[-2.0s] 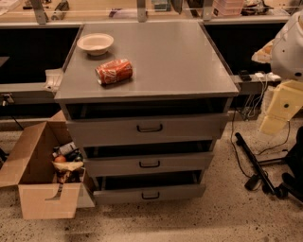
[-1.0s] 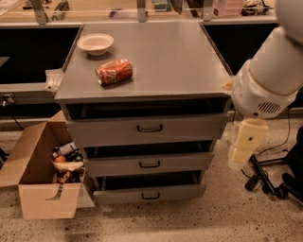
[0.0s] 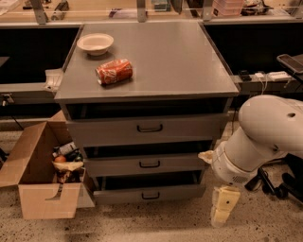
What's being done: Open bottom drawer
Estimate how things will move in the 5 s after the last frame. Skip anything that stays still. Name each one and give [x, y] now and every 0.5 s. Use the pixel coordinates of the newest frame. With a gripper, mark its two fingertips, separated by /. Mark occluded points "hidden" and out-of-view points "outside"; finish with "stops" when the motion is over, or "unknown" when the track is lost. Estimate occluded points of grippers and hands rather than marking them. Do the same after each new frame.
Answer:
robot gripper with yellow fingers: [199, 156]/[217, 224] [194, 165]/[213, 228] [183, 181]/[203, 235] [177, 186]/[194, 235] [171, 189]/[187, 234] [175, 189]/[189, 231] [178, 188]/[190, 227] [178, 185]/[189, 225] [178, 184]/[189, 224] [184, 186]/[191, 225] [189, 188]/[193, 226]

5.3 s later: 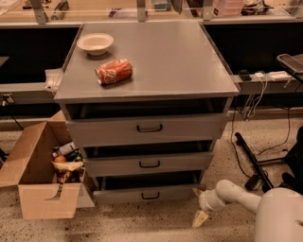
gray drawer with black handle: [150, 188] [150, 188] [150, 188] [150, 188] [150, 188] [150, 188] [150, 191] [150, 194] [150, 196] [150, 197] [150, 200]
robot gripper with yellow fingers: [193, 189]/[195, 226] [190, 188]/[193, 227] [183, 186]/[189, 227] [179, 182]/[185, 221] [179, 179]/[184, 216] [178, 180]/[181, 210] [178, 186]/[179, 206] [179, 190]/[179, 206] [180, 192]/[182, 216] [180, 193]/[185, 227] [180, 200]/[184, 228]

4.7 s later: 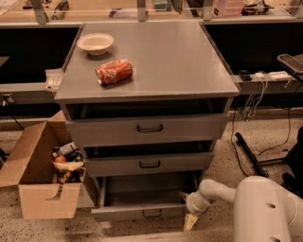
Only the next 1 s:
gray drawer with black handle: [150, 198] [150, 202] [151, 205]
robot gripper with yellow fingers: [180, 193]/[186, 230] [180, 203]/[184, 227] [179, 213]/[181, 225]

